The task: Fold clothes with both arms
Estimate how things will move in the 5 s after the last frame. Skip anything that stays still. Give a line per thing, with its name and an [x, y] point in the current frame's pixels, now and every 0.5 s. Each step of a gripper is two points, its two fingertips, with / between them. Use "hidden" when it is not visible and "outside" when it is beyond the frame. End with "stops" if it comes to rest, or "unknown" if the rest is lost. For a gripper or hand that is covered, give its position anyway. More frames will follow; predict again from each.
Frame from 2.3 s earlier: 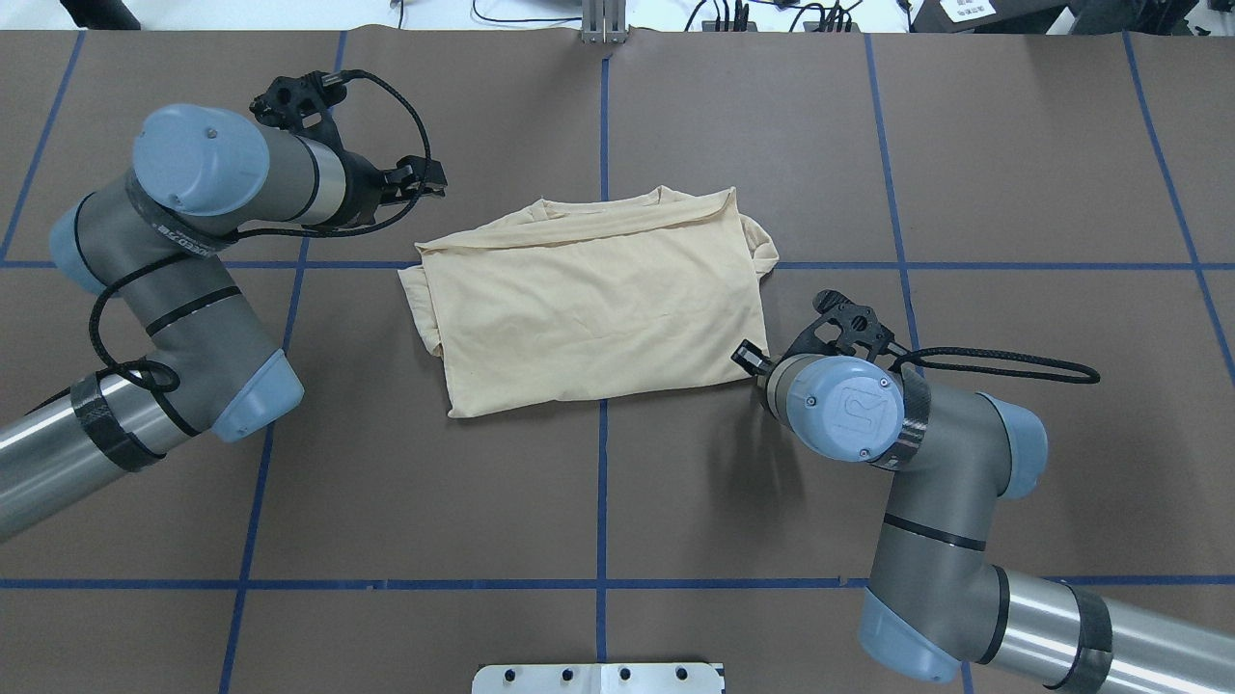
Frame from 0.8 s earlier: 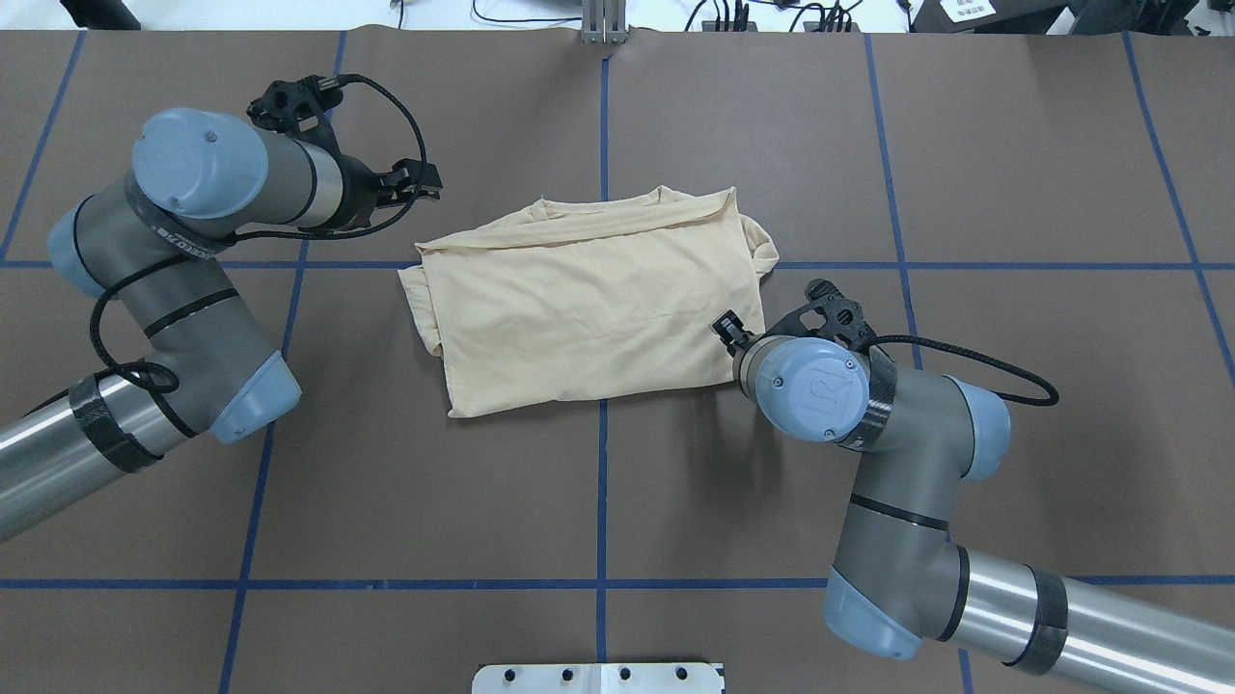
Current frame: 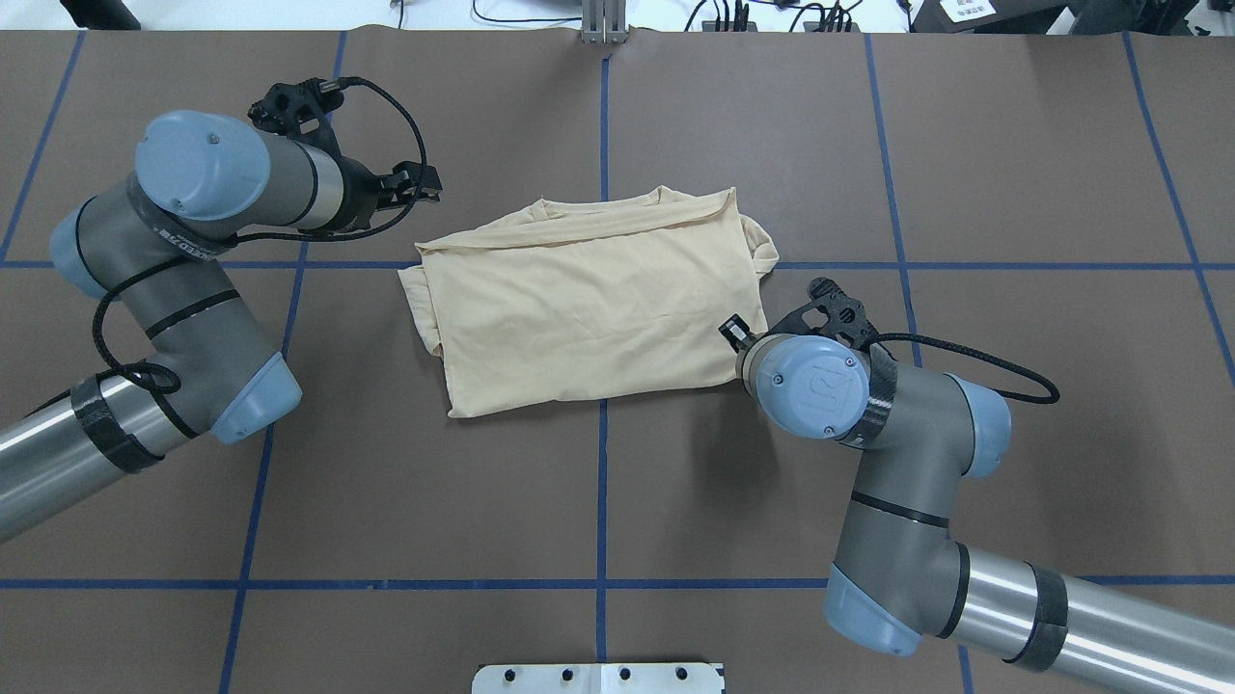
cream T-shirt: [594, 301] [601, 317] [643, 411] [650, 426] [658, 442] [665, 457] stops
robot's left gripper: [371, 220]/[434, 196] [373, 221]/[436, 197] [401, 221]/[464, 194] [434, 252]/[498, 218] [434, 348]/[502, 311] [419, 409]/[490, 373] [416, 433]/[486, 398] [426, 452]/[486, 422] [447, 471]/[496, 448] [445, 470]/[492, 448] [453, 464]/[498, 443]
robot's right gripper: [749, 355]/[755, 361] [754, 368]/[755, 370] [745, 543]/[747, 545] [771, 612]/[815, 638] [751, 505]/[831, 547] [736, 366]/[807, 406] [766, 321]/[841, 349] [784, 306]/[860, 331] stops

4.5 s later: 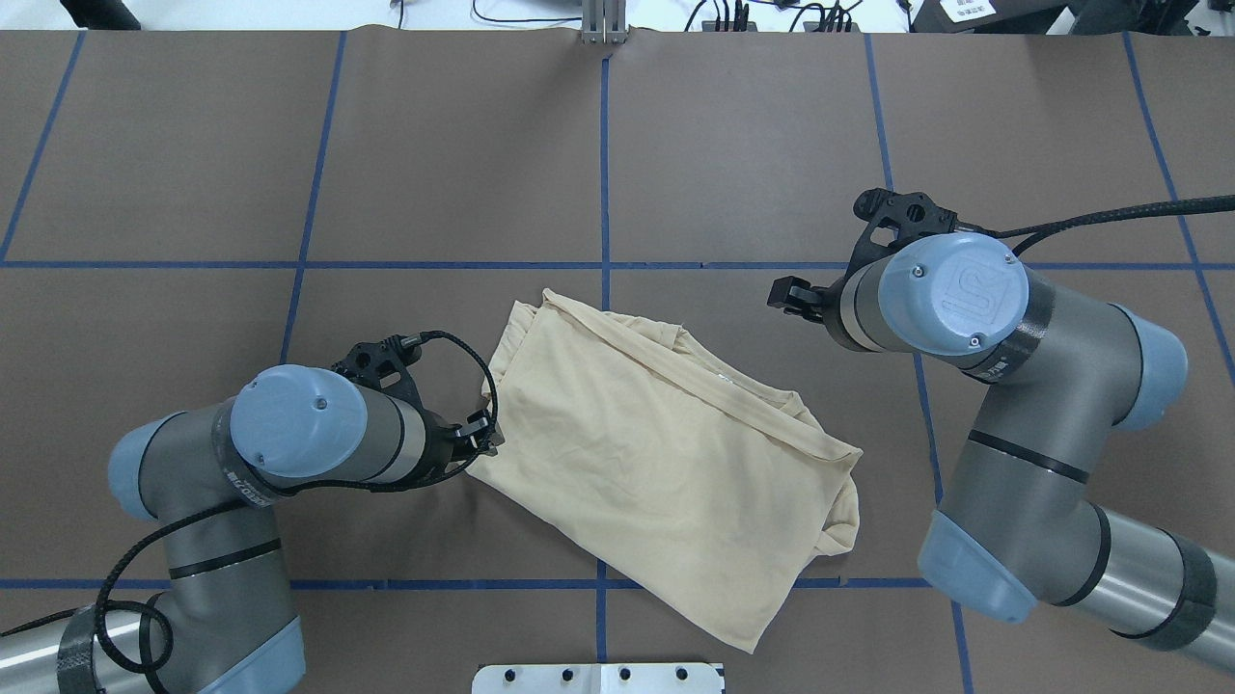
cream T-shirt: [666, 459] [666, 459] [666, 459] [666, 459] [664, 457] [641, 438] [589, 382] [569, 360] stops
robot's left gripper: [445, 469]/[493, 448] [453, 464]/[498, 443] [461, 460]/[495, 444] [478, 436]/[478, 436] [473, 422]/[474, 422] [454, 354]/[454, 354] [460, 217]/[460, 217] [448, 156]/[475, 145] [395, 179]/[455, 155] [369, 195]/[430, 171] [355, 207]/[415, 183]
robot's right gripper: [791, 306]/[866, 330] [793, 308]/[867, 332] [794, 309]/[868, 333] [795, 310]/[870, 333] [797, 310]/[871, 334] [799, 310]/[874, 334] [805, 313]/[879, 337] [797, 318]/[870, 345] [706, 362]/[768, 410] [627, 446]/[681, 504] [629, 468]/[664, 533]

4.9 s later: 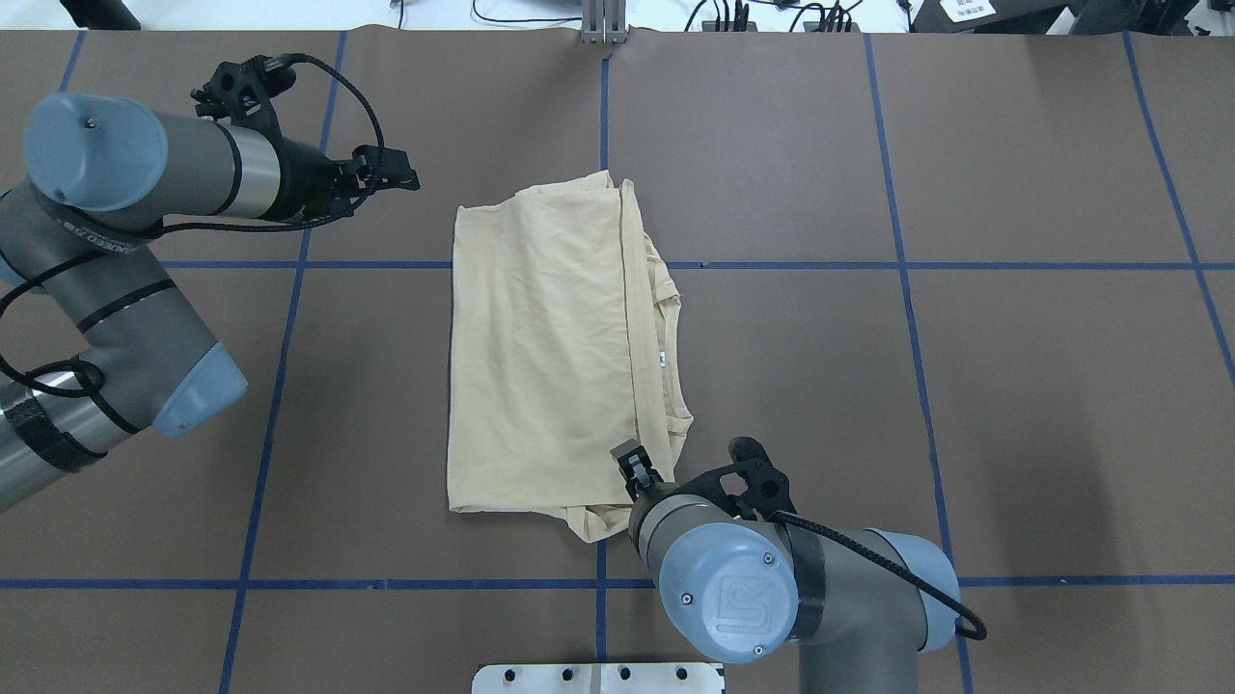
robot's left gripper: [356, 206]/[416, 182] [350, 211]/[411, 188] [349, 213]/[409, 189] [348, 212]/[408, 188] [348, 212]/[408, 188] [348, 212]/[409, 187] [351, 213]/[411, 187] [352, 213]/[412, 187] [352, 213]/[411, 186] [377, 230]/[433, 193] [446, 320]/[499, 272]
robot's right gripper: [629, 466]/[665, 531] [631, 472]/[656, 529] [643, 471]/[665, 521] [643, 467]/[663, 514] [640, 462]/[660, 509] [636, 467]/[658, 515] [640, 473]/[663, 521] [646, 489]/[653, 504] [642, 493]/[643, 494] [658, 498]/[659, 499] [675, 507]/[675, 509]

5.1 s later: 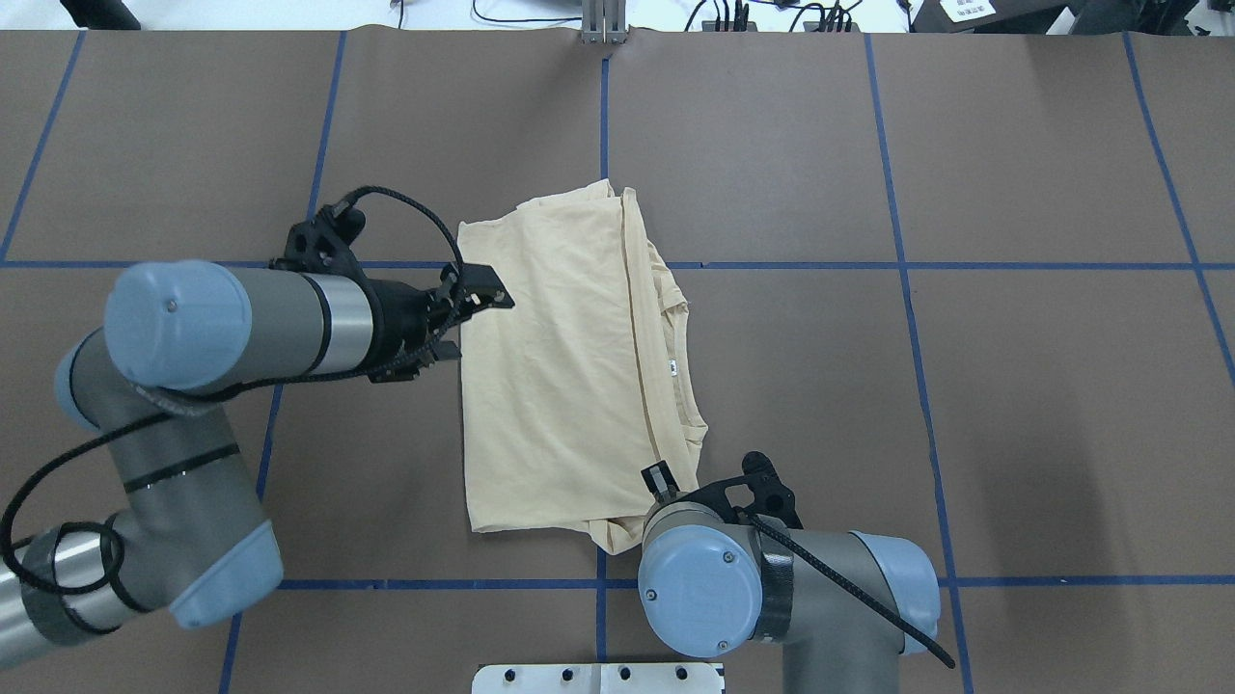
cream T-shirt: [575, 368] [575, 368] [575, 368] [575, 368] [575, 368] [575, 368] [575, 368] [575, 368] [577, 372] [576, 403] [571, 427]
robot's left gripper: [455, 343]/[507, 295] [468, 450]/[517, 408] [459, 524]/[513, 474] [462, 550]/[517, 500] [471, 569]/[515, 509] [477, 570]/[510, 503] [474, 560]/[504, 498] [483, 538]/[498, 508] [491, 530]/[491, 529] [505, 563]/[506, 562] [504, 575]/[505, 573]
robot's right gripper: [675, 508]/[676, 509] [677, 509]/[678, 511] [677, 510]/[678, 511] [676, 510]/[677, 511] [676, 507]/[677, 508] [677, 505]/[677, 507] [677, 505]/[677, 506] [680, 505]/[681, 507] [681, 505]/[681, 507] [687, 525]/[688, 526] [701, 531]/[702, 532]

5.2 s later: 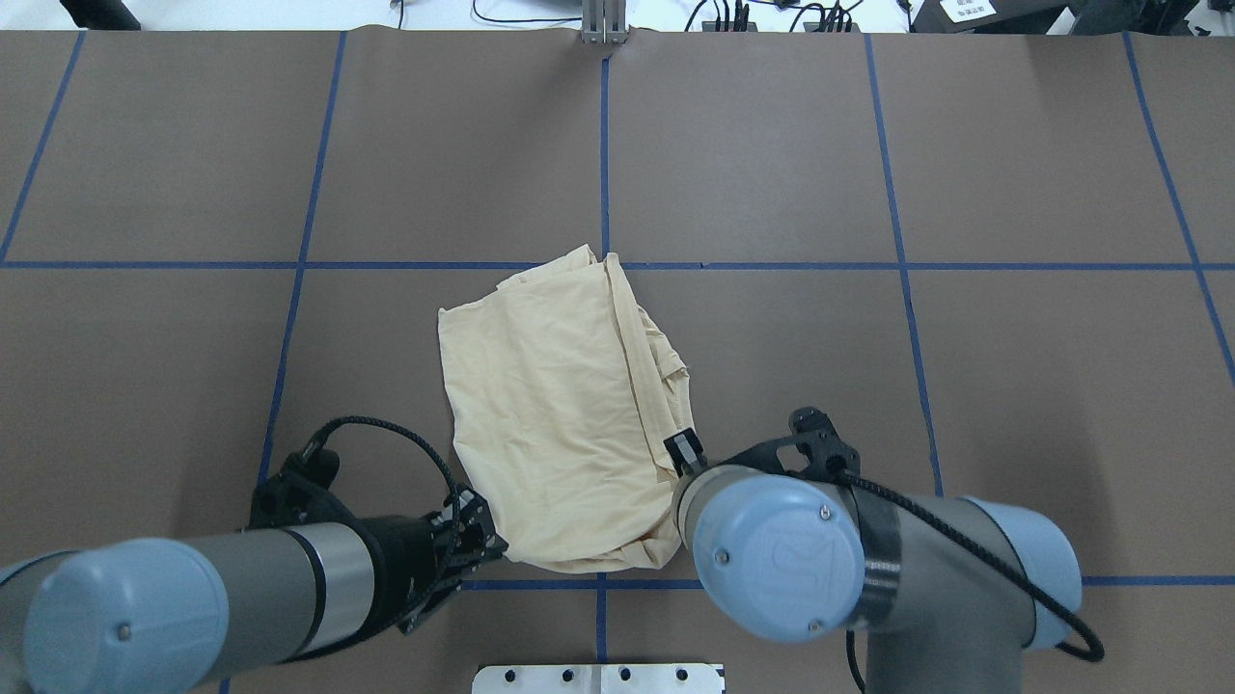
cream T-shirt: [567, 418] [564, 382] [549, 356] [535, 332] [525, 312] [512, 293] stops
robot's left gripper: [498, 543]/[499, 542] [464, 433]/[465, 432] [466, 325]/[467, 324] [440, 272]/[440, 271] [430, 265]/[431, 264] [420, 239]/[420, 238] [400, 212]/[403, 208] [365, 175]/[374, 163] [291, 239]/[326, 219] [96, 267]/[164, 270] outside
robot's right gripper: [696, 490]/[697, 492] [654, 370]/[655, 371] [616, 286]/[616, 288] [609, 250]/[610, 251] [602, 228]/[603, 229] [592, 210]/[595, 214] [590, 178]/[608, 208] [616, 152]/[643, 197] [769, 174]/[829, 215] [992, 198]/[1071, 208] [1224, 244]/outside

